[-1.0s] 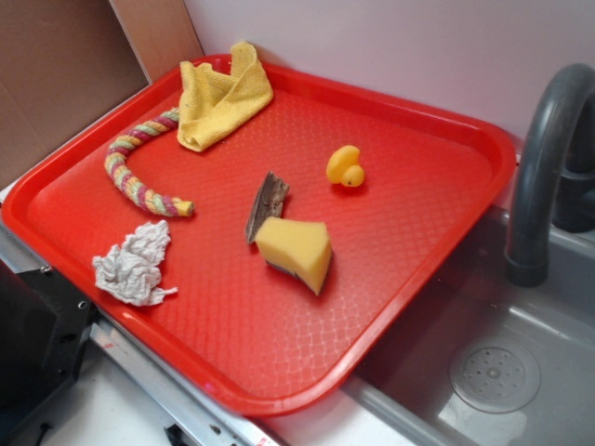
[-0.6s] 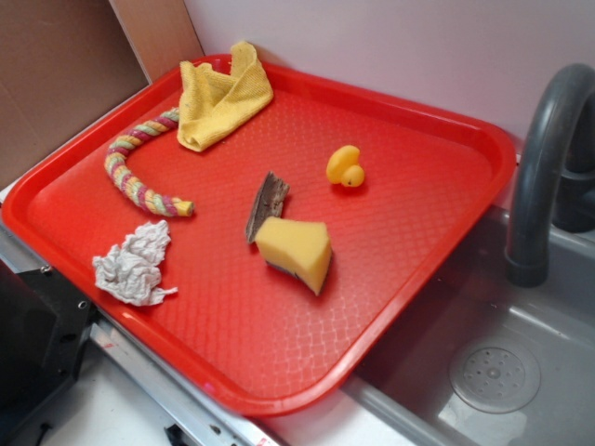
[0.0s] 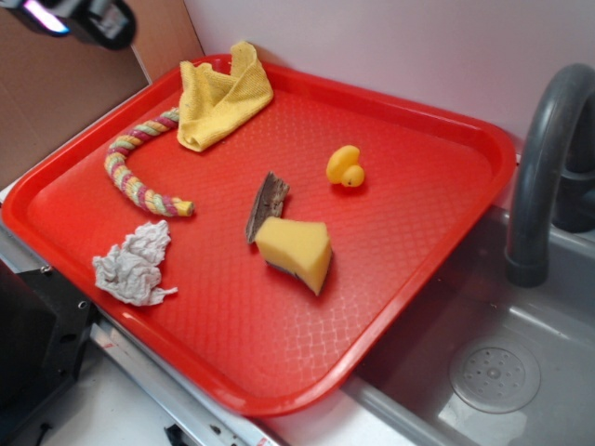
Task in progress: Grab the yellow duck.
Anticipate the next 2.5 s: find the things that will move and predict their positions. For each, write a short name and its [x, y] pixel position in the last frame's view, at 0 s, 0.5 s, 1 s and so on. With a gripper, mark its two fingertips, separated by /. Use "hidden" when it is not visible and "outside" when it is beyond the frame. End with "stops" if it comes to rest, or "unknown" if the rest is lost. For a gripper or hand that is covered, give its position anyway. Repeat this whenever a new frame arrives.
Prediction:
yellow rubber duck: [345, 167] [345, 167] [345, 167] [345, 167] [348, 168] [329, 167]
robot's right gripper: [86, 25]/[134, 30] [246, 81]/[295, 107] [309, 107]/[356, 143] [333, 125]/[379, 161] [346, 158]/[384, 191] [345, 162]/[372, 184]

